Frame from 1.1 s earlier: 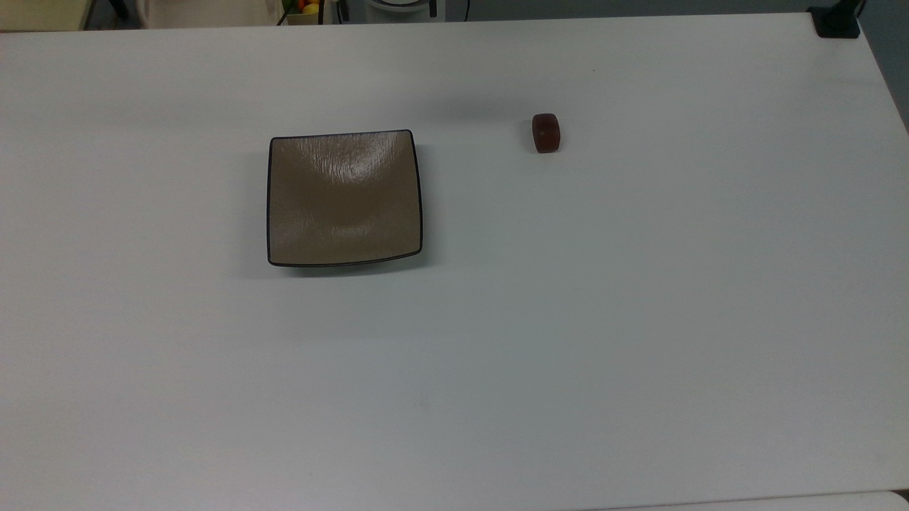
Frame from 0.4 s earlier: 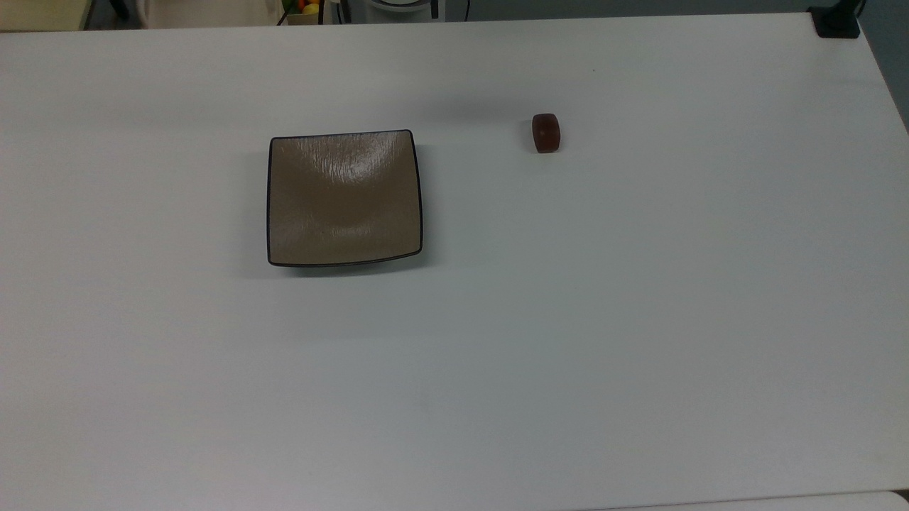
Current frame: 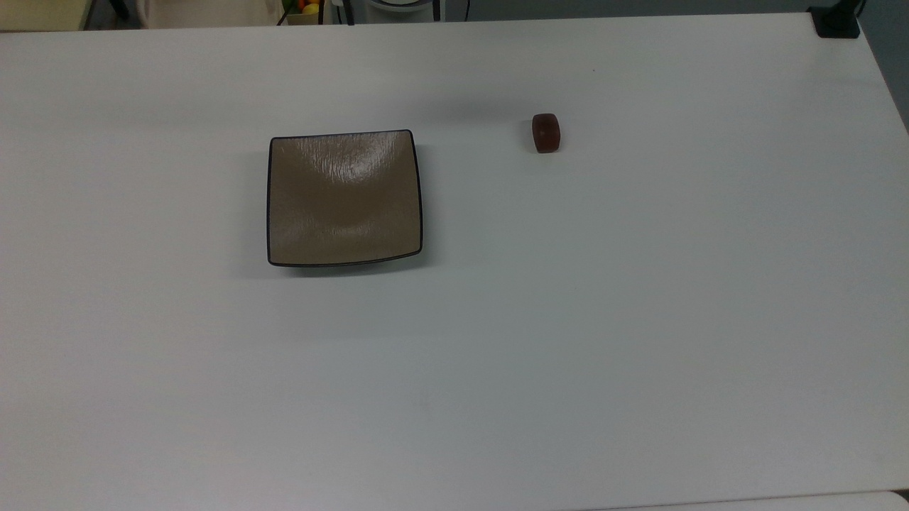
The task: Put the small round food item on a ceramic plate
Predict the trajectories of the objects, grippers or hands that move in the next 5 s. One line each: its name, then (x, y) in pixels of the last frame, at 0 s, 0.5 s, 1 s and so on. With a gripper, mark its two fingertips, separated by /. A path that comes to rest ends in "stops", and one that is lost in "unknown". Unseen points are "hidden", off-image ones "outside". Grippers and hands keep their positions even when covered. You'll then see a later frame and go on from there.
small reddish-brown food item: (547, 133) (547, 133) (547, 133) (547, 133) (547, 133) (547, 133) (547, 133) (545, 134) (541, 133) (540, 124) (492, 102)
gripper: (355, 18)/(432, 14) (396, 30)/(470, 20) (461, 31)/(529, 20) (498, 66)/(561, 59) (514, 99)/(571, 93) (520, 116)/(577, 110) (520, 129)/(576, 122) (518, 135)/(567, 129) (536, 137)/(549, 136) (535, 126)/(546, 126) (489, 98)/(503, 98)

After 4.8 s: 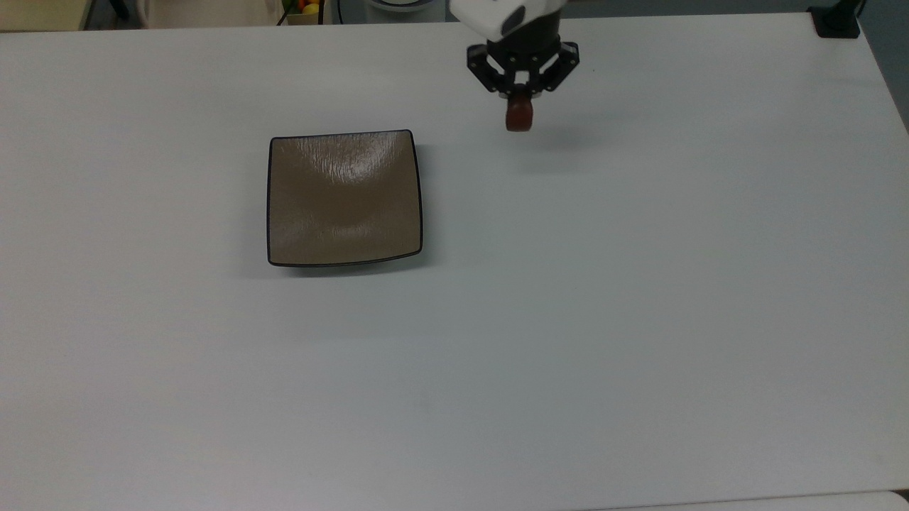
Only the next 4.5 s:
small reddish-brown food item: (520, 109) (451, 90) (384, 102) (366, 149) (360, 197) (355, 210) stops
gripper: (512, 108)/(525, 107) (444, 87)/(458, 86) (378, 101)/(393, 99) (359, 151)/(374, 148) (352, 199)/(368, 196) (343, 214)/(364, 210) (313, 212)/(372, 203) (307, 155)/(377, 149) (305, 46)/(385, 43) outside

